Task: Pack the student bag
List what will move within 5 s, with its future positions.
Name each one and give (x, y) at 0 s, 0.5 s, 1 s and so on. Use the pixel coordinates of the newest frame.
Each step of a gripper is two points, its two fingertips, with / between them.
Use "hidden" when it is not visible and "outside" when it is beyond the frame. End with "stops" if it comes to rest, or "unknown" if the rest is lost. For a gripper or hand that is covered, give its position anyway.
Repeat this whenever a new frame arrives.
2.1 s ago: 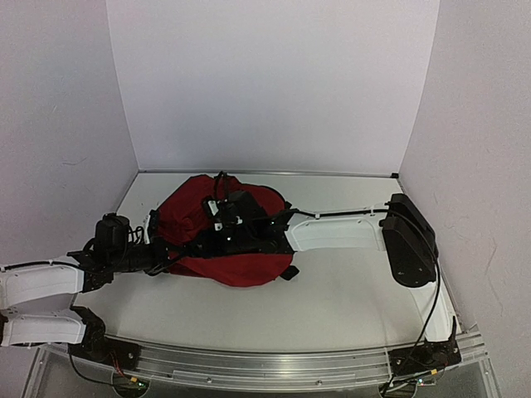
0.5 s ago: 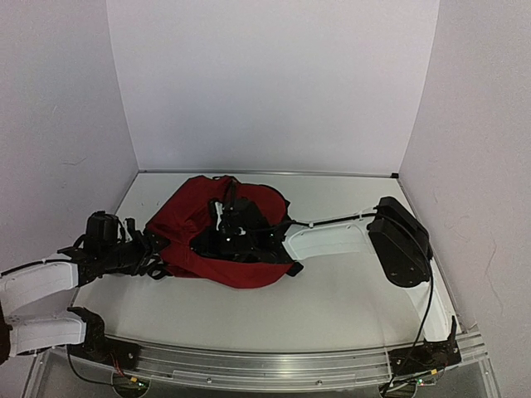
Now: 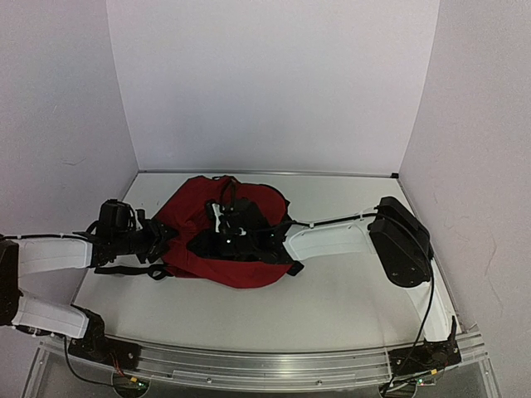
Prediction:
robot's left gripper: (169, 247)/(177, 232) (173, 241)/(175, 238) (175, 238)/(175, 238) (177, 239)/(177, 239) (179, 238)/(179, 238) (168, 229)/(168, 229) (170, 228)/(170, 228) (170, 228)/(170, 228) (170, 228)/(170, 228) (168, 226)/(168, 226) (166, 226)/(166, 226)
robot's right gripper: (188, 247)/(195, 248) (188, 249)/(194, 250) (191, 251)/(193, 251) (202, 253)/(203, 252) (212, 256)/(214, 255) (207, 257)/(212, 256) (191, 252)/(199, 250) (196, 248)/(207, 251) (194, 245)/(201, 251) (191, 242)/(195, 246) (197, 238)/(197, 238)

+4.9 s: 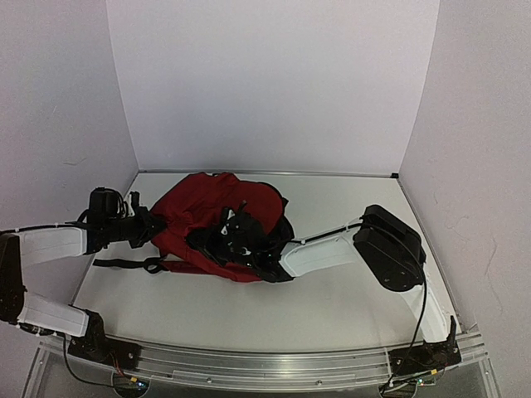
red backpack: (220, 226) (218, 228) (215, 229) (209, 231) (203, 236) (202, 237) stops
robot's left gripper: (166, 225)/(166, 225) (173, 234)/(173, 234) (162, 233)/(162, 233) (145, 234)/(145, 234) (141, 229)/(147, 223) (152, 235)/(163, 222) (163, 266)/(176, 248) (170, 261)/(173, 257) (171, 258)/(171, 257) (170, 257)/(171, 257) (158, 252)/(158, 251)
robot's right gripper: (192, 238)/(192, 238) (210, 246)/(210, 246) (238, 240)/(238, 240) (260, 238)/(260, 238) (254, 245)/(257, 247) (215, 249)/(225, 251) (202, 266)/(211, 272) (197, 266)/(205, 272) (197, 266)/(198, 267) (219, 265)/(219, 265) (247, 259)/(247, 259)

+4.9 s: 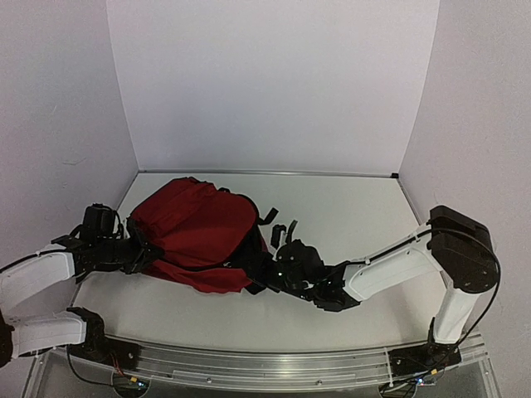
red backpack: (198, 235) (197, 237) (197, 238) (198, 238) (198, 238) (201, 239) (207, 250) stops
robot's left gripper: (161, 252)/(162, 251) (158, 239)/(169, 230) (215, 244)/(232, 251) (225, 255)/(235, 262) (230, 260)/(230, 260) (225, 265)/(225, 265) (228, 291)/(228, 291) (228, 261)/(247, 267) (247, 246)/(269, 251) (252, 245)/(267, 250) (259, 255)/(259, 255)
robot's right gripper: (242, 262)/(242, 262) (250, 250)/(250, 250) (250, 246)/(250, 246) (251, 244)/(251, 244) (258, 239)/(258, 239) (279, 220)/(279, 220) (267, 208)/(267, 208) stops

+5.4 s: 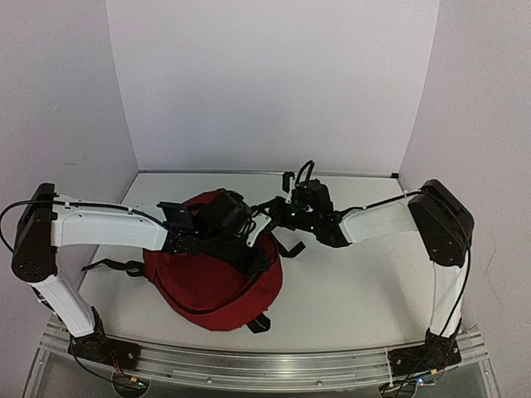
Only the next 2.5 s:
red backpack: (215, 260) (215, 259) (225, 249) (232, 242) stops
robot's left gripper: (270, 268)/(270, 268) (270, 269)/(270, 269) (285, 233)/(286, 234) (277, 221)/(299, 226) (172, 171)/(194, 166) (95, 188)/(122, 176)
robot's right gripper: (261, 208)/(261, 208) (256, 210)/(256, 210) (279, 186)/(279, 186) (291, 172)/(315, 178) (357, 163)/(383, 171) (400, 161)/(426, 172)

